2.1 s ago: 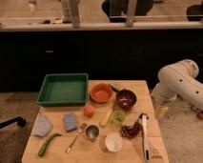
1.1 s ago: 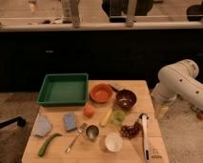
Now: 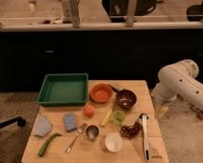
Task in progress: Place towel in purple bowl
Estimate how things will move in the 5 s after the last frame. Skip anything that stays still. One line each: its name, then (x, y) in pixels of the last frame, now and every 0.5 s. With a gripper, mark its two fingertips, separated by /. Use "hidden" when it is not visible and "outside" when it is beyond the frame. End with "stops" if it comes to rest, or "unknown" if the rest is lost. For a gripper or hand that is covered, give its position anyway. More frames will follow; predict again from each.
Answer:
robot's right gripper: (157, 117)/(151, 94) (155, 118)/(146, 95) (152, 118)/(140, 96) (143, 120)/(126, 100) (133, 122)/(113, 105) (121, 126)/(100, 113) (106, 133)/(84, 122) (102, 137)/(80, 127) (102, 137)/(80, 127) (88, 137)/(65, 131) (64, 137)/(39, 136)

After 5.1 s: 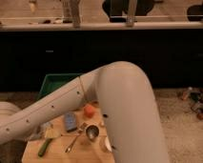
light blue towel: (43, 127) (43, 127) (43, 127) (43, 127) (43, 127) (42, 128) (42, 130) (43, 132) (45, 133) (47, 132) (51, 126)
robot's right gripper: (60, 137)/(35, 137) (50, 134)/(25, 137) (42, 130)/(17, 137) (37, 127)/(13, 135) (46, 123)/(23, 130) (55, 122)/(33, 128) (54, 129)/(34, 134) (48, 131)/(39, 133) (45, 132)/(44, 133) (47, 131)/(46, 131) (51, 125)/(49, 126)

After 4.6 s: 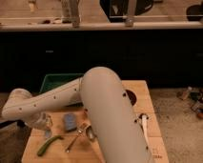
light blue towel: (47, 131) (52, 125) (61, 117) (78, 112) (79, 112) (81, 111) (87, 107) (97, 103) (106, 101) (109, 98) (114, 101)
robot's right gripper: (48, 130)/(46, 131) (52, 123)/(51, 123) (63, 115)/(61, 115) (80, 110)/(78, 110) (82, 110)/(80, 109) (83, 109)/(81, 108) (89, 103)/(88, 103) (100, 101)/(98, 101) (108, 99)/(107, 99) (111, 97)/(110, 96) (117, 98)/(116, 98)

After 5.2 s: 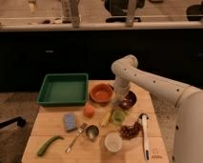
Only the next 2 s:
light blue towel: (116, 102) (119, 100) (121, 99) stops
robot's right gripper: (119, 99)/(118, 99) (122, 99)/(121, 98) (124, 96)/(123, 95) (128, 99)/(119, 93) (132, 102)/(116, 90)

